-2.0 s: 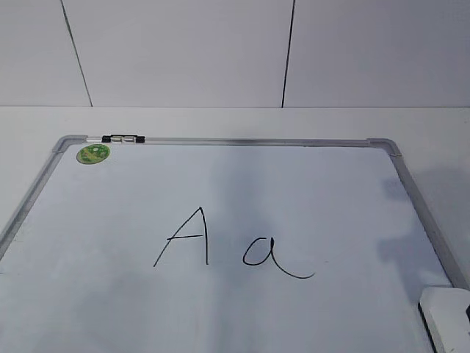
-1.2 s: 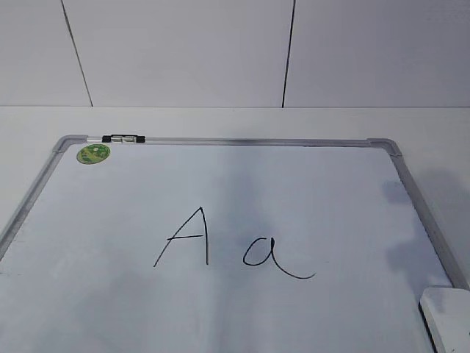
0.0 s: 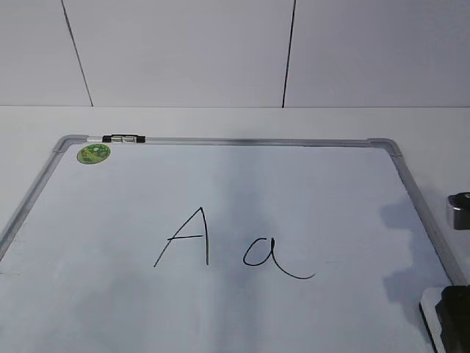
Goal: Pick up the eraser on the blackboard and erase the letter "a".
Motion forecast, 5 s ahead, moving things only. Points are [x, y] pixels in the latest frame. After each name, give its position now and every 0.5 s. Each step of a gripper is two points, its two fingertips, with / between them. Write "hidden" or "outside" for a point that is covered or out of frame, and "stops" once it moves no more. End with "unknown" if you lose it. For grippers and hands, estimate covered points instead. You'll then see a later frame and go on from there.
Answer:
white board eraser: [460, 333] [460, 333] [460, 333] [460, 333] [460, 333] [460, 333] [460, 333] [460, 332] [464, 328] [468, 323] [469, 297]
right gripper: outside outside outside outside [430, 352]/[469, 352] [432, 352]/[469, 352] [433, 352]/[469, 352] [434, 352]/[469, 352] [439, 352]/[469, 349] [448, 351]/[469, 344] [461, 322]/[469, 313]

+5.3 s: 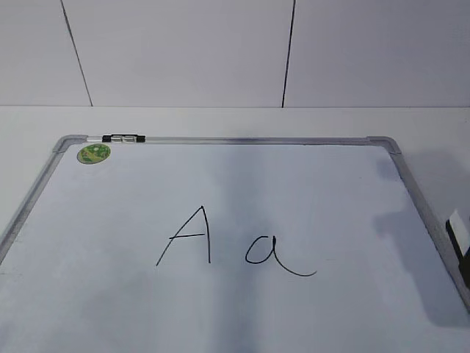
left gripper: outside outside outside outside [6, 222]/[1, 224] [13, 228]/[8, 231] [17, 234]/[12, 237] [19, 236]/[14, 238] [18, 233]/[13, 236] stops

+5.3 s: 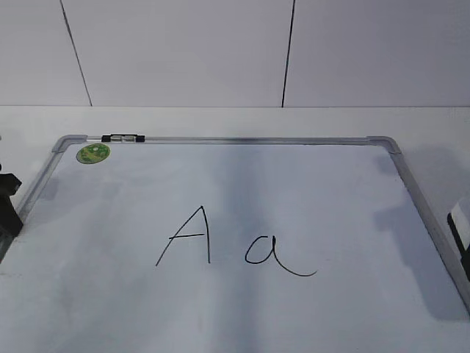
white board eraser: [469, 262] [469, 262] [469, 264] [378, 253] [309, 255] [288, 262] [283, 267] [283, 267] [281, 268] [275, 269] [289, 257]
right gripper: [469, 281]/[469, 271] [469, 281]/[469, 271] [453, 282]/[469, 268] [348, 261]/[405, 238] [278, 261]/[330, 235] [259, 269]/[308, 241] [254, 276]/[302, 246] [254, 277]/[302, 246] [255, 279]/[300, 246] [251, 283]/[294, 246] [261, 267]/[306, 235]

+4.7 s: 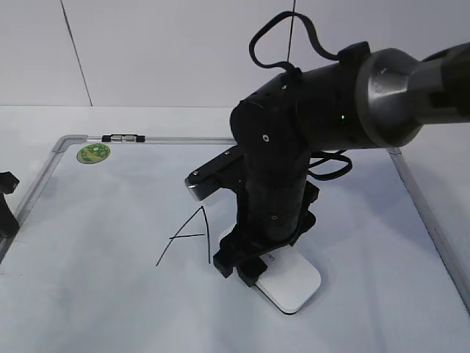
white board eraser: [271, 269] [289, 255] [279, 257] [306, 240] [336, 213] [378, 180] [410, 191] [413, 217] [413, 222] [413, 206] [412, 204]
right gripper: [249, 285]/[292, 246] [261, 265]/[307, 234] [255, 269]/[300, 237] [280, 248]/[326, 223] [307, 219]/[359, 197] [346, 185]/[405, 165] [381, 193]/[440, 183] [385, 218]/[442, 213] [386, 222]/[441, 218] [387, 203]/[440, 200] [387, 199]/[439, 197]

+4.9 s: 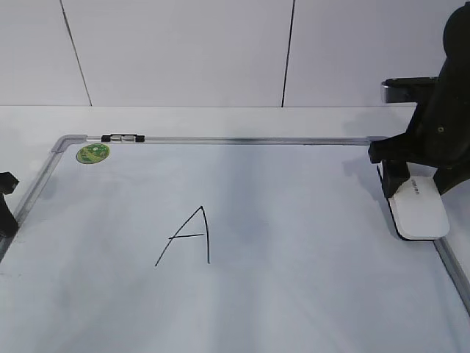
white board eraser: [413, 201] [409, 210] [417, 209] [408, 218] stops
right gripper: [388, 197]/[441, 194] [384, 207]/[436, 204] [392, 207]/[444, 201] [382, 216]/[433, 213] [384, 211]/[435, 208] [386, 206]/[437, 203] [392, 177]/[445, 175] [400, 144]/[456, 143] [418, 144]/[464, 143] [430, 144]/[469, 143] outside

